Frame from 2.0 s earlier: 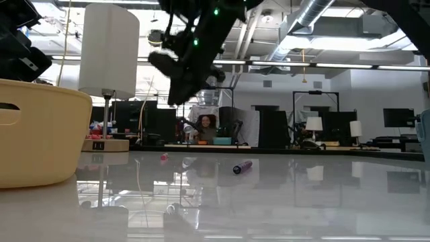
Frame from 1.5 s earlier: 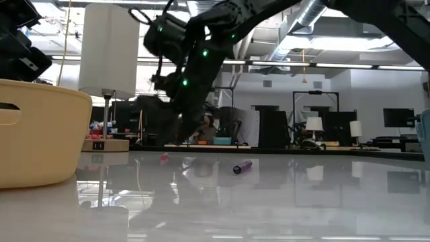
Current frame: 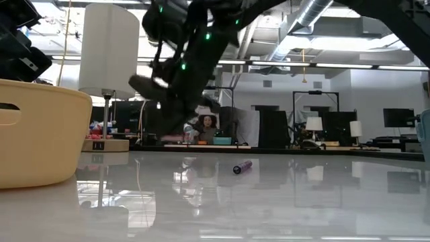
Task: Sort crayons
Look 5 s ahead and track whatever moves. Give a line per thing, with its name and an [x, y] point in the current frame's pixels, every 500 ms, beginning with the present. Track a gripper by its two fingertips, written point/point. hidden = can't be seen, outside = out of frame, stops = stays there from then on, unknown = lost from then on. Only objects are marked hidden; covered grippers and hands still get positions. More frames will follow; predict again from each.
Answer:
pink crayon: [172, 138] [121, 81] [67, 36] [45, 60] [26, 80] [20, 80] [15, 81] hidden hidden hidden hidden
robot's right gripper: [161, 139]/[162, 139] [102, 74]/[102, 74] [35, 8]/[36, 9] [3, 62]/[5, 63] [2, 68]/[4, 69] [4, 71]/[5, 71] outside/[13, 75] [53, 61]/[66, 69] [246, 90]/[240, 90] [242, 111]/[232, 109] [243, 115]/[220, 111]

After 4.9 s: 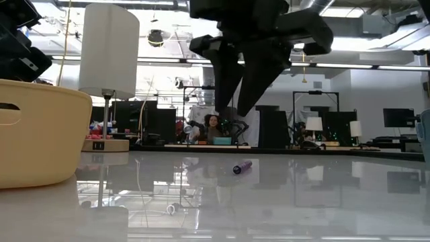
purple crayon: [243, 167] [243, 167] [243, 167] [231, 167] [223, 167] [232, 160] [270, 119] [309, 78] hidden hidden hidden
robot's right gripper: [242, 114]/[222, 111] [265, 150]/[238, 143] [248, 148]/[224, 141] [245, 147]/[221, 141] [252, 181]/[226, 172] [246, 180]/[238, 177] [229, 158]/[229, 158] [310, 88]/[309, 88] outside outside outside

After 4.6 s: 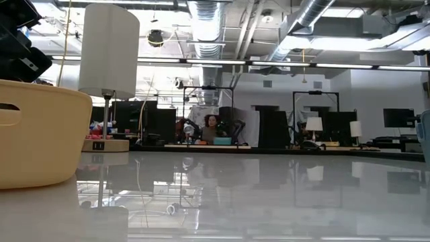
robot's left gripper: [29, 53]/[29, 53] [29, 53]/[29, 53] [29, 53]/[29, 53] [29, 53]/[29, 53] [29, 53]/[29, 53] [29, 53]/[29, 53] [58, 49]/[58, 49] outside outside outside outside
robot's right gripper: outside outside outside outside outside outside outside outside outside outside [366, 17]/[360, 25]

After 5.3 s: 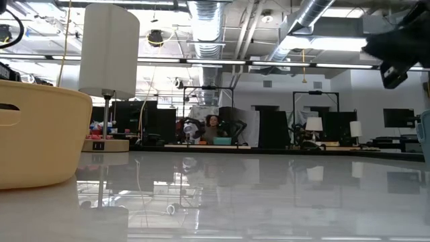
robot's left gripper: outside outside outside [79, 29]/[79, 29] [81, 41]/[81, 41] [79, 53]/[79, 53] stops
robot's right gripper: [361, 47]/[356, 53] [367, 50]/[359, 55] [375, 49]/[365, 53] [356, 62]/[348, 65] stops

